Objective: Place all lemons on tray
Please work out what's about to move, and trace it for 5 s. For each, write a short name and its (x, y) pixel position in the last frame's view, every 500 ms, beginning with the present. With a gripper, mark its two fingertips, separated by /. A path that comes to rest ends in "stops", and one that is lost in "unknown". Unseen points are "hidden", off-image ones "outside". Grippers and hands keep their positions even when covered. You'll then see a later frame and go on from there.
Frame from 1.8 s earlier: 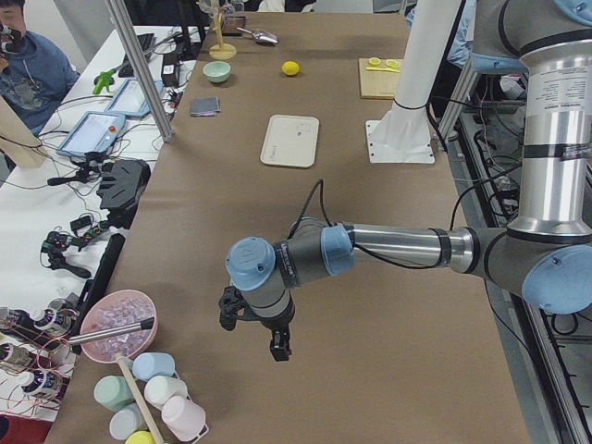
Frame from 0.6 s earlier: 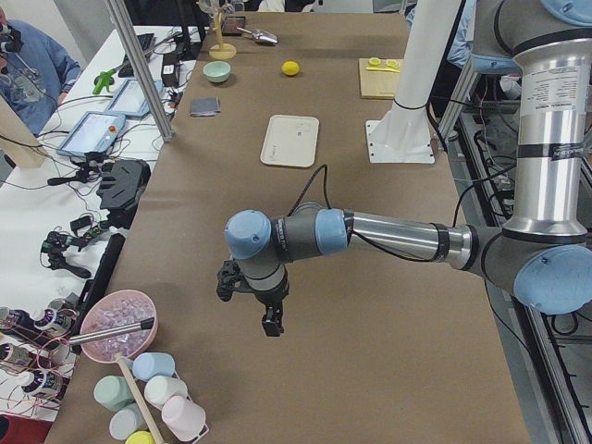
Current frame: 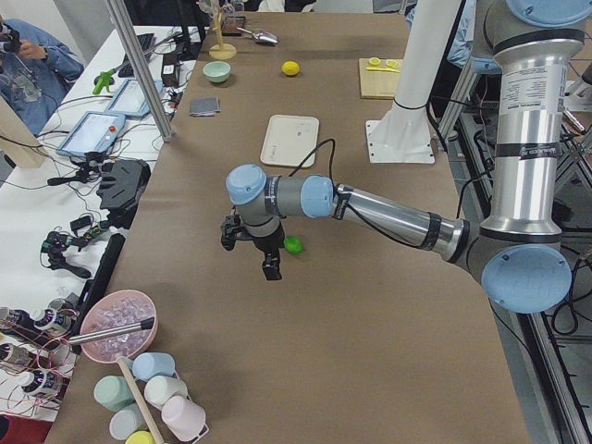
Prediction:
green lemon: (292, 245) (292, 245) (292, 245) (292, 245) (292, 245) (292, 245) (293, 242) (294, 236) (296, 230) (285, 185) (287, 169)
left gripper: (274, 279)/(273, 273) (278, 265)/(277, 259) (283, 251)/(282, 244) (287, 236)/(287, 230) (291, 243)/(290, 235) (293, 250)/(293, 240) (296, 250)/(295, 240) (297, 244)/(296, 234) (298, 237)/(297, 228) (288, 192)/(285, 183) (291, 174)/(286, 166)

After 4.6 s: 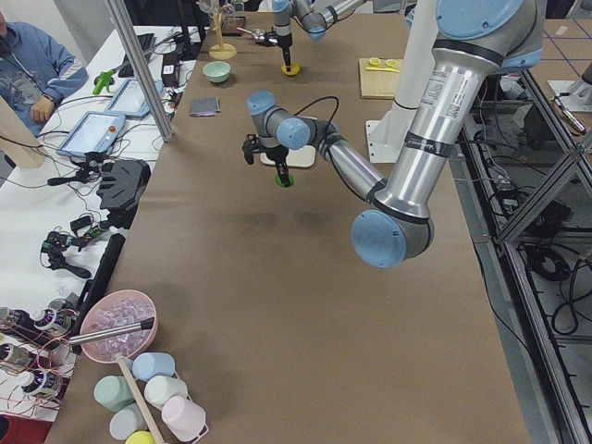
green lemon: (284, 179) (287, 167) (291, 155) (293, 146) stops
yellow lemon: (290, 68) (286, 66) (281, 63) (278, 61) hidden hidden hidden (292, 123) stops
left gripper: (287, 186)/(283, 177) (291, 173)/(287, 164) (295, 159)/(290, 152) (298, 150)/(293, 144) (295, 156)/(293, 149) (292, 172)/(291, 165) (289, 213)/(289, 207) (287, 253)/(286, 247) (282, 276)/(282, 271) (276, 296)/(277, 291) (275, 315)/(277, 310)
right gripper: (289, 71)/(289, 67) (285, 69)/(285, 64) (282, 66)/(281, 61) (279, 67)/(278, 62) (277, 79)/(277, 73) (278, 92)/(278, 87) (287, 111)/(287, 105) (293, 123)/(293, 117) (284, 89)/(284, 84) (273, 47)/(274, 43) outside

